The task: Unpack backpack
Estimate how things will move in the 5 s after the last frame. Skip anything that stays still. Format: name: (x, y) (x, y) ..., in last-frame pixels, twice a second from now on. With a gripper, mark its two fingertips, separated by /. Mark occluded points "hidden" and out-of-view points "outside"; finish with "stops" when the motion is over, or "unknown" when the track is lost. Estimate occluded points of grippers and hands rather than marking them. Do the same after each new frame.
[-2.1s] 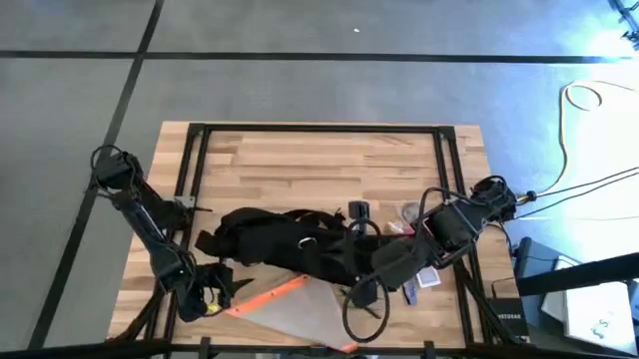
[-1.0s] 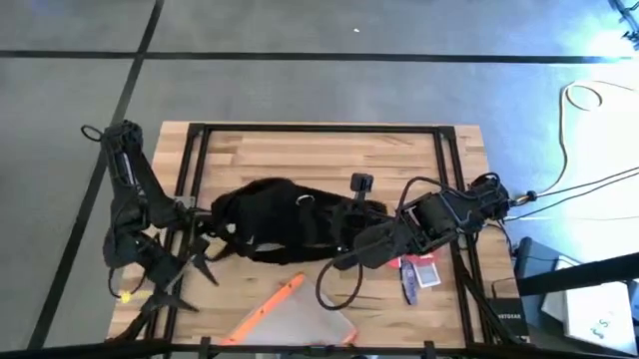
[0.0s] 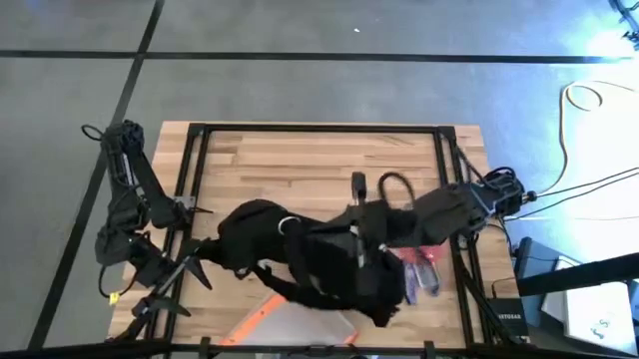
black backpack: (308, 257) (310, 264) (306, 284) (298, 296) (292, 299) (297, 297) (303, 291) (307, 287) stops
left gripper: (191, 316)/(212, 290) (190, 316)/(211, 290) (190, 316)/(211, 290) (190, 316)/(211, 290) (191, 316)/(212, 290) (194, 315)/(214, 290) (216, 305)/(230, 280) (250, 290)/(255, 265) (259, 287)/(263, 264) (266, 281)/(268, 266) (270, 274)/(272, 267)
right gripper: (307, 232)/(307, 228) (313, 264)/(312, 260) (312, 307)/(310, 303) (292, 325)/(290, 321) (279, 316)/(277, 312) (283, 298)/(281, 294) (300, 269)/(298, 265) (307, 259)/(304, 256) stops

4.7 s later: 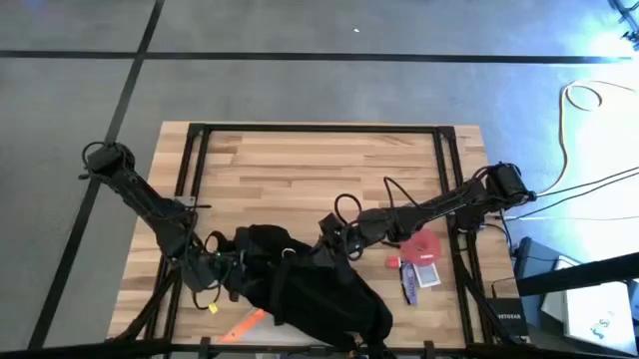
black backpack: (310, 286) (312, 286) (308, 282) (307, 281) (307, 281) (308, 280) (321, 278) (334, 276) (342, 274) stops
translucent pouch with orange edge: (296, 317) (296, 316) (296, 316) (296, 312) (296, 312) (296, 312) (302, 310) (308, 308) stops
left gripper: (269, 279)/(271, 266) (272, 271)/(273, 267) (267, 266)/(267, 262) (266, 267)/(266, 263) (266, 268)/(266, 264) (266, 268)/(266, 264) (280, 261)/(280, 257) (294, 254)/(295, 250) (303, 250)/(304, 246) stops
right gripper: (307, 260)/(304, 257) (307, 260)/(304, 257) (330, 270)/(310, 254) (337, 279)/(310, 250) (327, 265)/(305, 235) (318, 250)/(300, 219) (315, 256)/(300, 228) (312, 262)/(300, 236) (312, 264)/(303, 241) (312, 265)/(306, 242) (306, 266)/(300, 245)

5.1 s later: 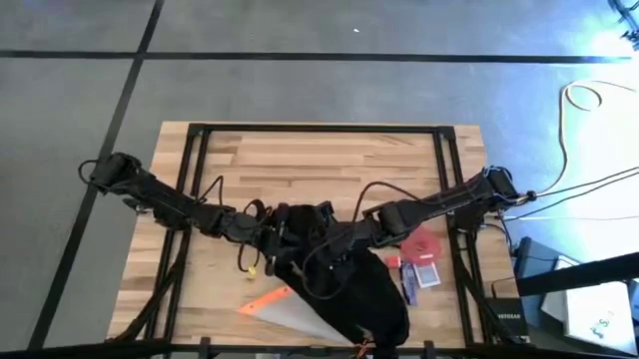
right gripper: (306, 266)/(300, 245) (303, 261)/(298, 245) (302, 259)/(298, 247) (302, 255)/(299, 248) (302, 253)/(301, 249) (303, 253)/(302, 249) (308, 255)/(307, 251) (318, 265)/(319, 261) (328, 274)/(330, 270) (334, 284)/(336, 280) (318, 285)/(321, 279)

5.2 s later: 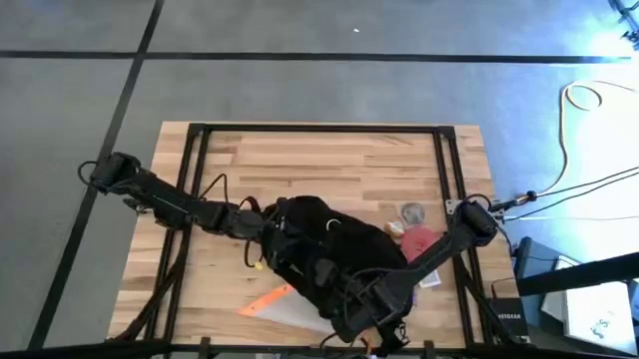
right gripper: (307, 282)/(310, 276) (303, 281)/(321, 260) (313, 267)/(326, 243) (326, 238)/(329, 215) (329, 246)/(330, 221) (308, 265)/(306, 241) (306, 260)/(304, 242) (304, 254)/(302, 244) (304, 250)/(303, 245) (306, 250)/(305, 246) (310, 257)/(311, 250)

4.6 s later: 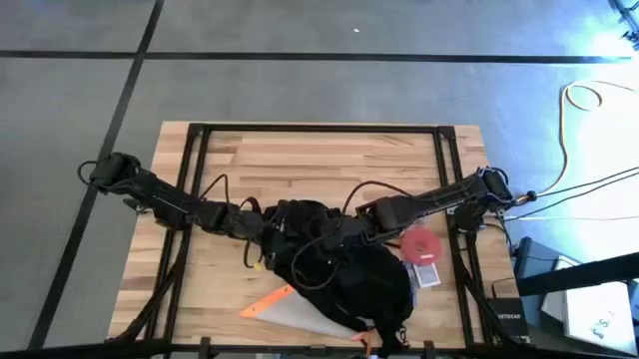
right gripper: (307, 250)/(306, 246) (311, 258)/(312, 251) (310, 264)/(313, 251) (305, 268)/(311, 250) (301, 270)/(309, 249) (301, 268)/(308, 249) (302, 261)/(306, 251) (305, 258)/(307, 253) (324, 264)/(326, 260) (346, 272)/(348, 268) (362, 277)/(364, 273)

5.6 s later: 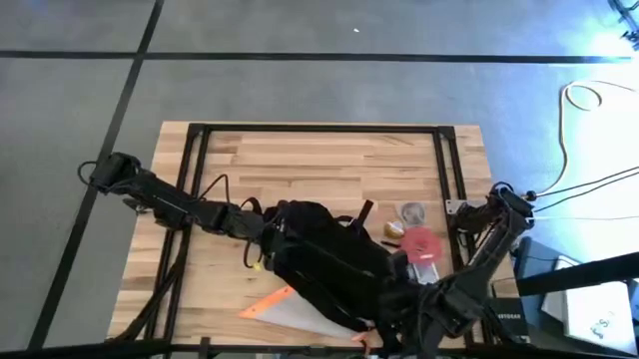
right gripper: (375, 281)/(377, 277) (363, 278)/(366, 274) (356, 273)/(360, 268) (357, 273)/(360, 269) (357, 273)/(360, 269) (358, 275)/(361, 271) (360, 279)/(363, 275) (360, 280)/(363, 275) (355, 281)/(363, 271) (347, 284)/(361, 266) (343, 282)/(361, 262)

